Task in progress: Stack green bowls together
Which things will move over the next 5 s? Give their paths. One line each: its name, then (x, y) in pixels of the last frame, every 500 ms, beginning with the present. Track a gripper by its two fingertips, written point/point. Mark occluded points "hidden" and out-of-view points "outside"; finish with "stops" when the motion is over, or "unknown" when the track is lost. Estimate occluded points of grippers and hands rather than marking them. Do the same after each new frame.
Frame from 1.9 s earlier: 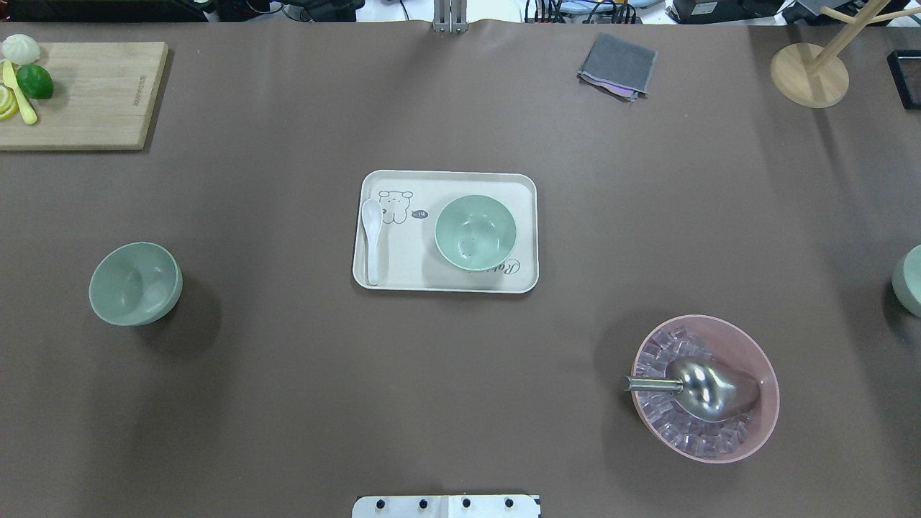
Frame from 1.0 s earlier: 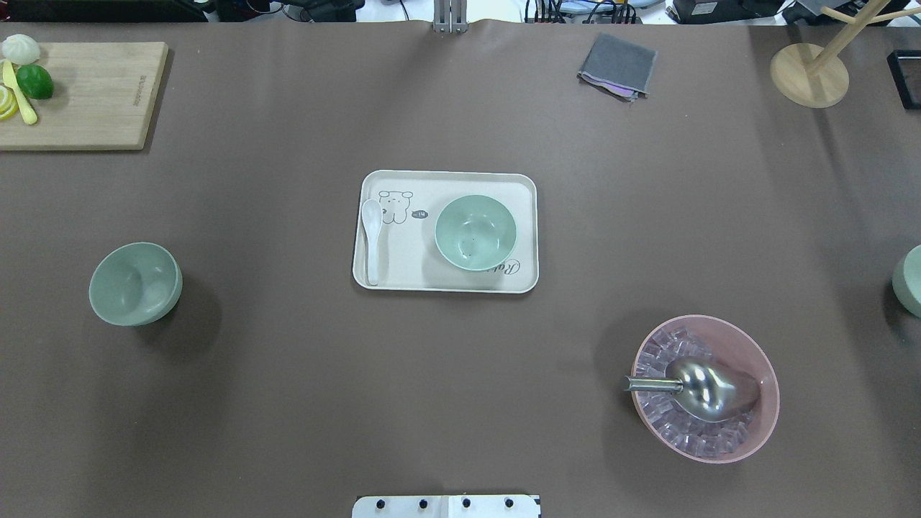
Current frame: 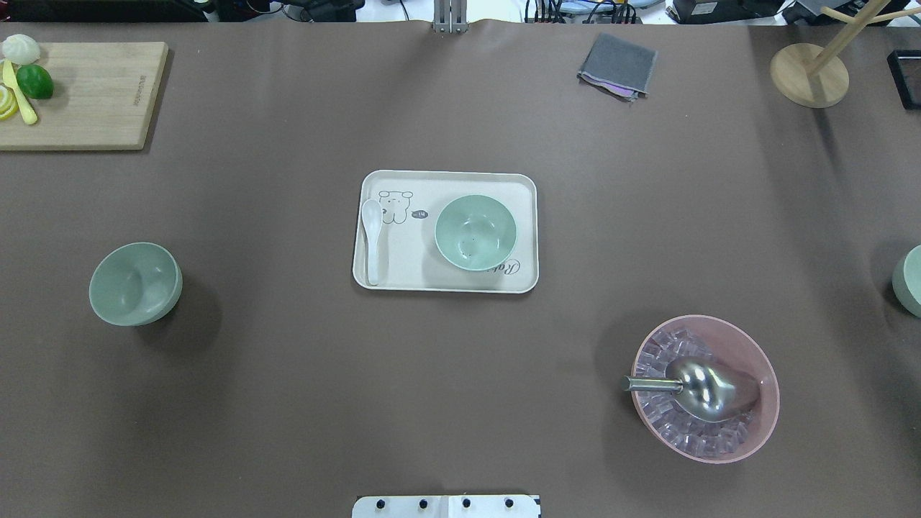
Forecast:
green bowl: (135, 283) (135, 283) (135, 283) (135, 283) (135, 283) (135, 283) (135, 283) (135, 283) (136, 283) (149, 274) (163, 266)
robot's left gripper: outside outside outside outside/(33, 230) (27, 247)/(75, 253) (50, 257)/(98, 265) (69, 263)/(108, 270) (79, 262)/(117, 269) (87, 271)/(125, 278) (98, 273)/(121, 277) (117, 264)/(119, 265)
robot's right gripper: outside outside outside (907, 217)/outside (894, 212)/outside (886, 210)/outside stops

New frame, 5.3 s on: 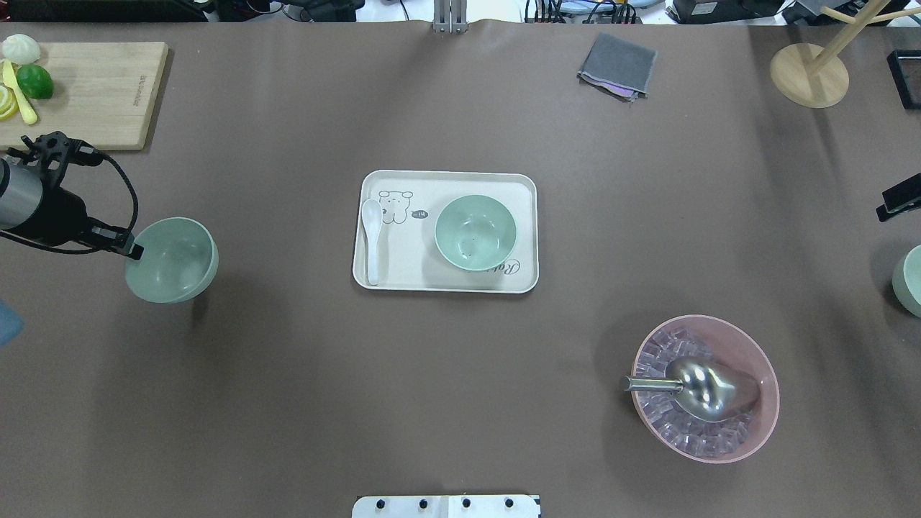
green bowl: (171, 260) (251, 216) (346, 202) (435, 203) (465, 207) (473, 214) (481, 220) stops
robot's left gripper: (139, 251)/(140, 252) (203, 214)/(205, 214) (308, 208)/(310, 208) (392, 215)/(395, 214) (441, 209)/(444, 208) (444, 221)/(446, 220) (440, 227)/(442, 227) (440, 231)/(442, 231) stops

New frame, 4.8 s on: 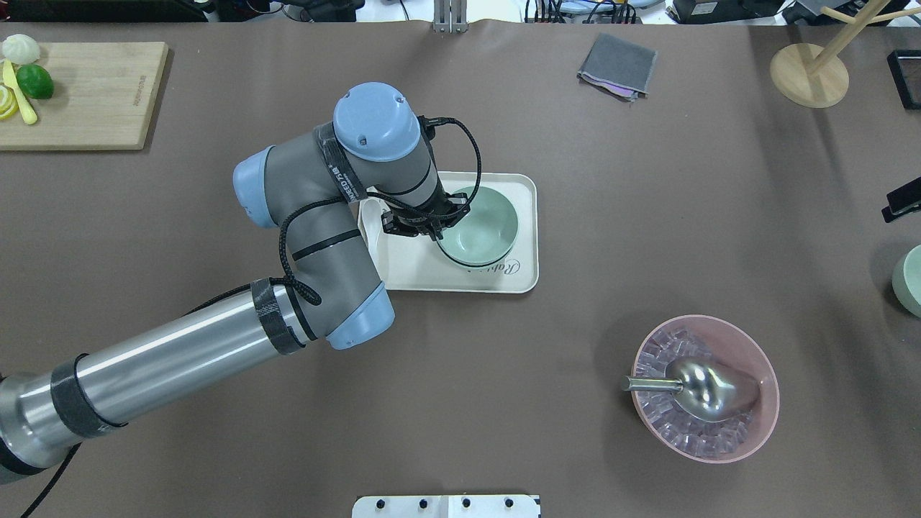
robot's left gripper: (435, 233)/(438, 233) (435, 234)/(437, 233) (436, 236)/(438, 235) (437, 236)/(439, 235) (437, 237)/(439, 236) (435, 238)/(438, 237) (429, 238)/(451, 232) (411, 227)/(464, 214) (299, 212)/(352, 203) (178, 204)/(229, 207) (146, 204)/(196, 211)
robot's right gripper: (889, 214)/outside (889, 214)/outside (889, 213)/outside (889, 214)/outside (889, 213)/outside (888, 213)/outside (888, 212)/outside (891, 214)/outside (914, 238)/outside outside outside

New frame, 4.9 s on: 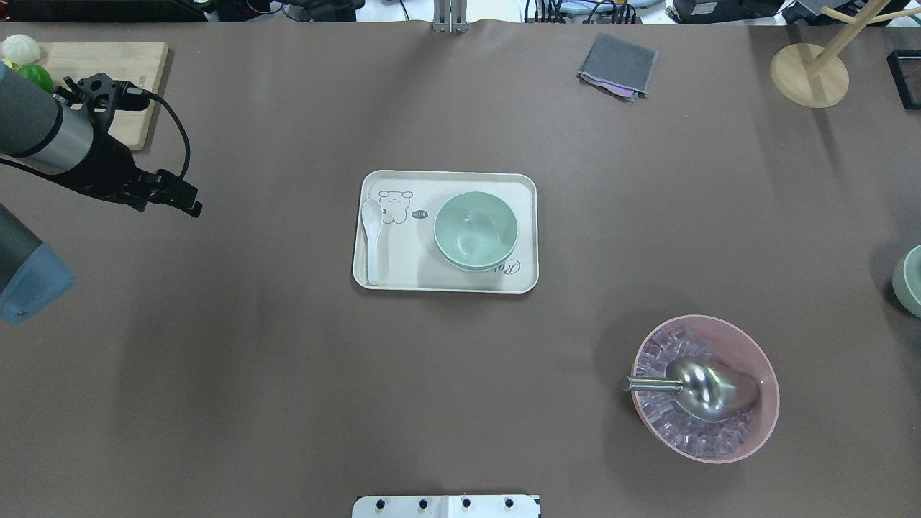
green bowl: (915, 282) (915, 282) (915, 282) (914, 288) (905, 268) (879, 226) (843, 177) (793, 146) (701, 150) (604, 158) (549, 172)
robot's left gripper: (147, 204)/(197, 211) (144, 204)/(195, 211) (144, 204)/(195, 211) (144, 205)/(195, 211) (130, 192)/(182, 197) (47, 154)/(101, 164) outside outside outside stops
robot's right gripper: outside outside outside outside outside outside (891, 182)/(894, 183) (838, 149)/(841, 150) (740, 142)/(743, 143) (642, 164)/(645, 165) (581, 181)/(583, 182)

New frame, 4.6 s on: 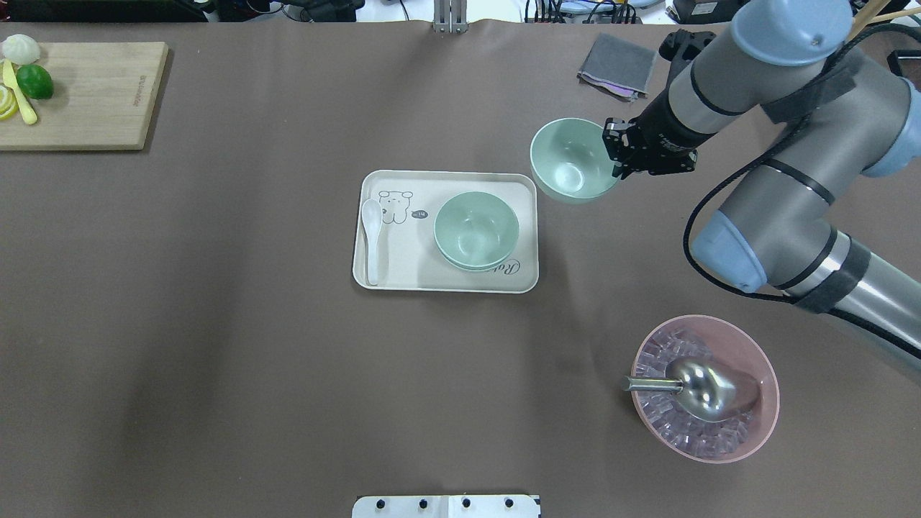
green bowl: (576, 160) (538, 178) (500, 196) (478, 207) (473, 210) (471, 216) (473, 222) stops
robot's right gripper: (622, 169)/(624, 170) (565, 189)/(568, 190) (530, 210)/(533, 211) (523, 218)/(526, 219) (516, 221)/(519, 222) (514, 224)/(517, 225) stops

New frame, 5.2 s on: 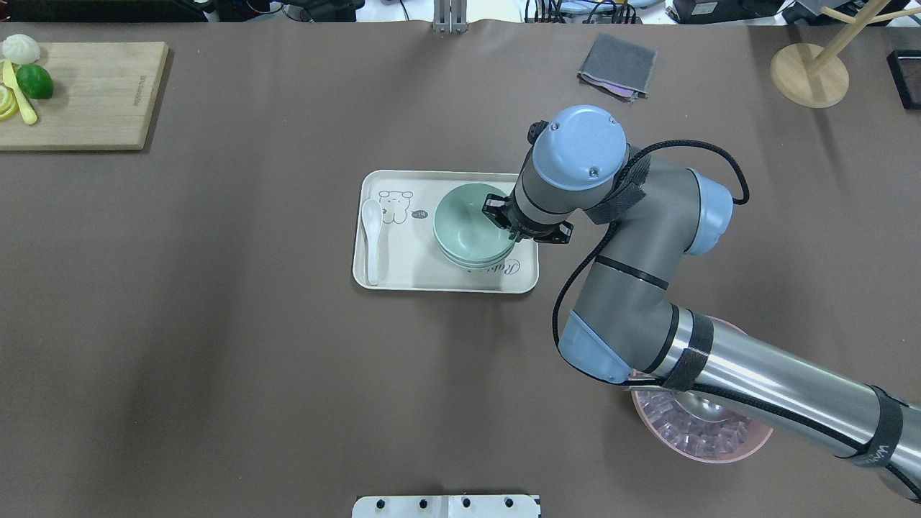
robot's right gripper: (517, 231)/(519, 232) (517, 232)/(519, 233) (507, 223)/(529, 231) (493, 216)/(545, 232) (522, 200)/(575, 214) (646, 182)/(702, 187) (813, 204)/(871, 195) outside outside outside outside

